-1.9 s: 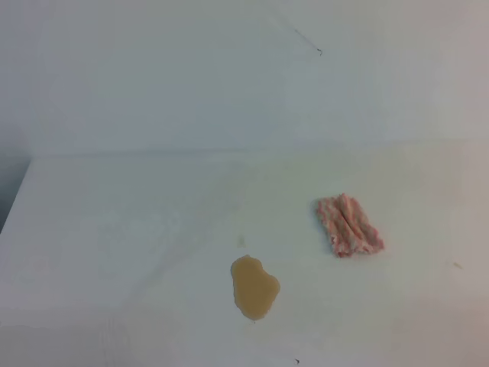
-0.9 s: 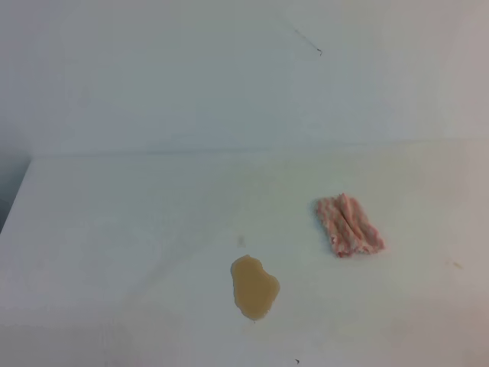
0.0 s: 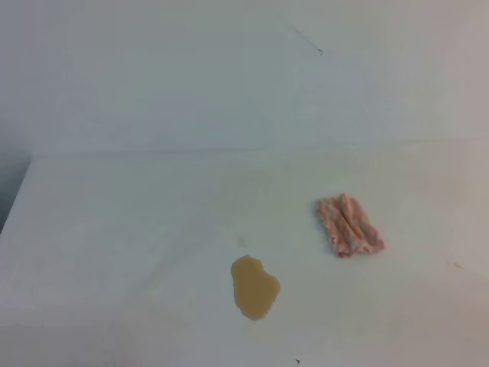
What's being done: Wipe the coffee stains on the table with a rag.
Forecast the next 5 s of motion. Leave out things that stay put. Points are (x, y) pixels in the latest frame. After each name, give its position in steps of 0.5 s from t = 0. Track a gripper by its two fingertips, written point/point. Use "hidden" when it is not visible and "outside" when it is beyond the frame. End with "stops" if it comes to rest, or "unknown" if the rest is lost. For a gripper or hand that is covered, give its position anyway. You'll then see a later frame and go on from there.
pink patterned rag: (349, 226) (349, 226) (349, 226) (349, 226) (349, 226) (349, 226) (349, 226) (321, 241) (275, 269) (250, 285) (205, 286)
robot's right gripper: outside outside outside outside (451, 194)/(453, 194) (344, 213)/(378, 199) (333, 246)/(363, 232) (340, 255)/(341, 255) (273, 283)/(273, 283) (248, 301)/(248, 301) (215, 297)/(215, 297)

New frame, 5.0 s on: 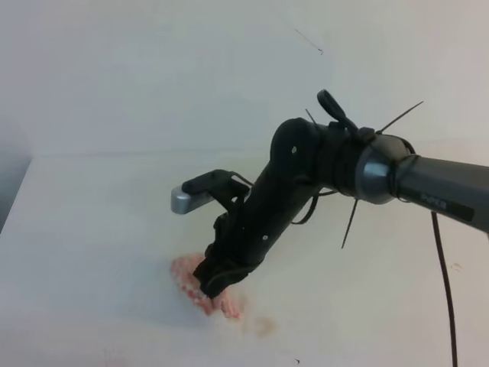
pink patterned rag: (205, 286) (226, 310) (267, 268) (332, 248) (367, 257) (369, 273) (372, 290) (373, 297) stops
robot's right gripper: (215, 297)/(215, 297) (230, 320)/(230, 320) (268, 282)/(268, 282) (337, 249)/(337, 249) (385, 253)/(396, 250) (386, 222)/(418, 210) (451, 163)/(451, 162) (462, 155)/(462, 155) outside outside outside

